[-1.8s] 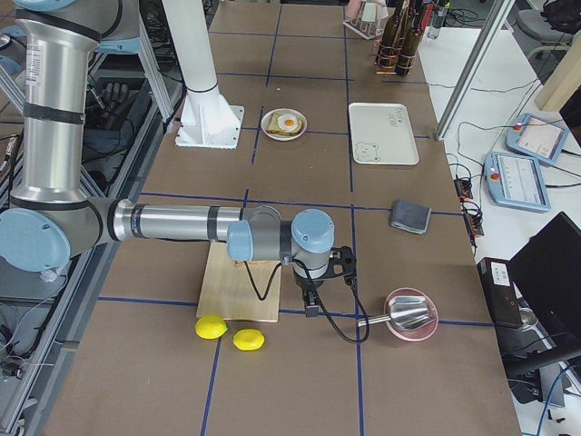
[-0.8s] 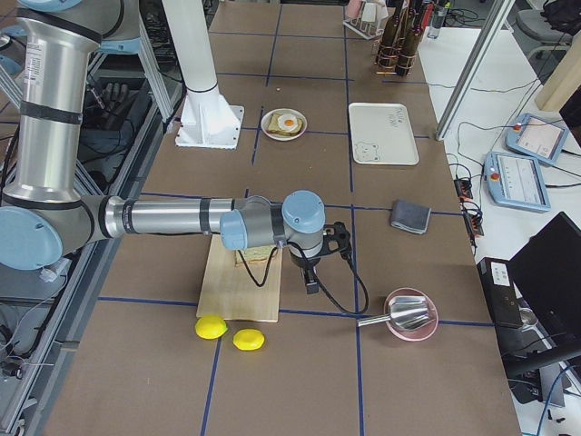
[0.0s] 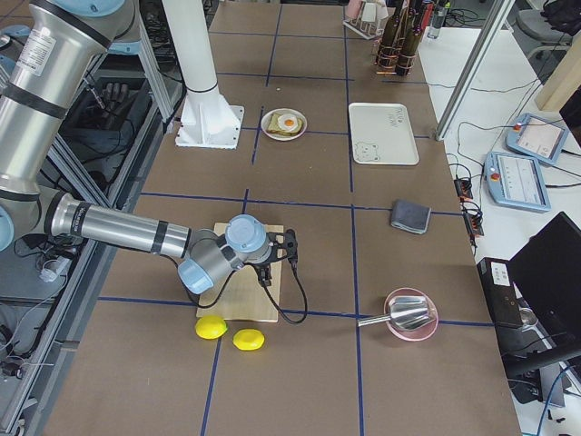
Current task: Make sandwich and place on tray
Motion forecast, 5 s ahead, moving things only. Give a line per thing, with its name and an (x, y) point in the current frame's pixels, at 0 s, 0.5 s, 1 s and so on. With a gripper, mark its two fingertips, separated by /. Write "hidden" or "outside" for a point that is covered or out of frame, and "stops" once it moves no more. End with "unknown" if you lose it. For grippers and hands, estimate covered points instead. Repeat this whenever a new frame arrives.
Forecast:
plain bread slice: (256, 253) (256, 253) (256, 253) (256, 253) (256, 253) (257, 251) (258, 247) (261, 242) (285, 209) (309, 177) (321, 147)
robot's right gripper: (267, 249)/(269, 277) (264, 246)/(266, 270) (256, 245)/(258, 264) (252, 249)/(254, 265) (250, 251)/(252, 266) (250, 258)/(250, 261) (250, 253)/(250, 256) (253, 244)/(253, 245) (268, 225)/(268, 227) (299, 185)/(299, 186) (311, 151)/(311, 152)

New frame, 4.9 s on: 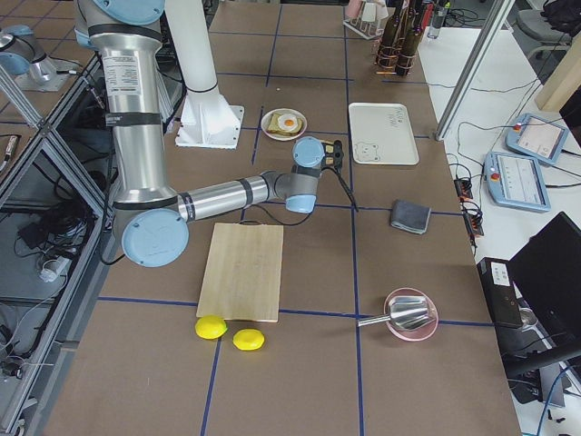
plain bread slice: (326, 154) (310, 132) (295, 111) (286, 115) stops
robot's left gripper: outside outside outside outside outside outside outside outside (340, 5)/(330, 9) (323, 48)/(317, 50) (307, 87)/(305, 92)
robot's right gripper: (310, 159)/(310, 161) (307, 130)/(307, 131) (285, 116)/(285, 118) (277, 119)/(276, 121) (280, 121)/(279, 122) (290, 116)/(288, 131) (314, 126)/(314, 145) (333, 168)/(339, 189) (318, 232)/(330, 257) (288, 263)/(295, 294) (286, 266)/(292, 297)

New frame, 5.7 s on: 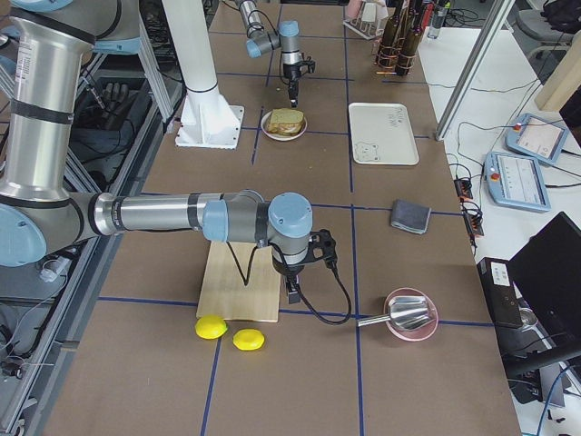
plain bread slice: (287, 117) (287, 117) (289, 116) (295, 112) (305, 107) (342, 101) (366, 102) (374, 112) (381, 121) stops
round white plate: (284, 124) (284, 124) (286, 123) (292, 119) (302, 115) (339, 109) (364, 109) (372, 119) (380, 128) stops
bread slice with fried egg: (285, 124) (285, 124) (287, 123) (293, 119) (303, 115) (341, 109) (366, 109) (374, 119) (382, 128) stops
robot's left gripper: (297, 106)/(296, 109) (292, 110)/(291, 112) (289, 112)/(289, 113) (289, 111)/(289, 112) (303, 102)/(303, 102) (337, 91)/(337, 91) (372, 95)/(372, 95) (384, 107)/(384, 108) (381, 114)/(381, 115) (383, 106)/(385, 111) (374, 76)/(373, 84)

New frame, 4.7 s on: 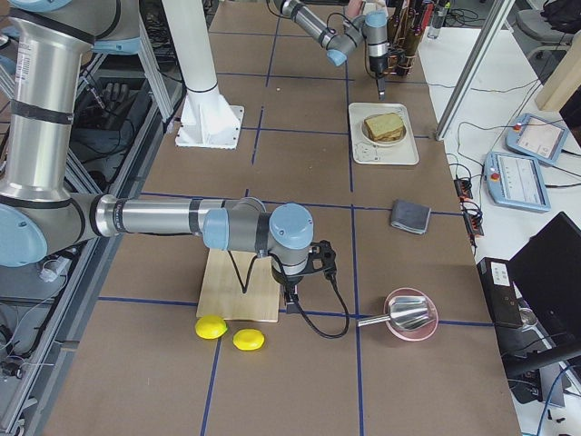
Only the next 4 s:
robot's left gripper: (382, 94)/(383, 101) (365, 59)/(362, 66) (355, 8)/(348, 17) outside outside stops

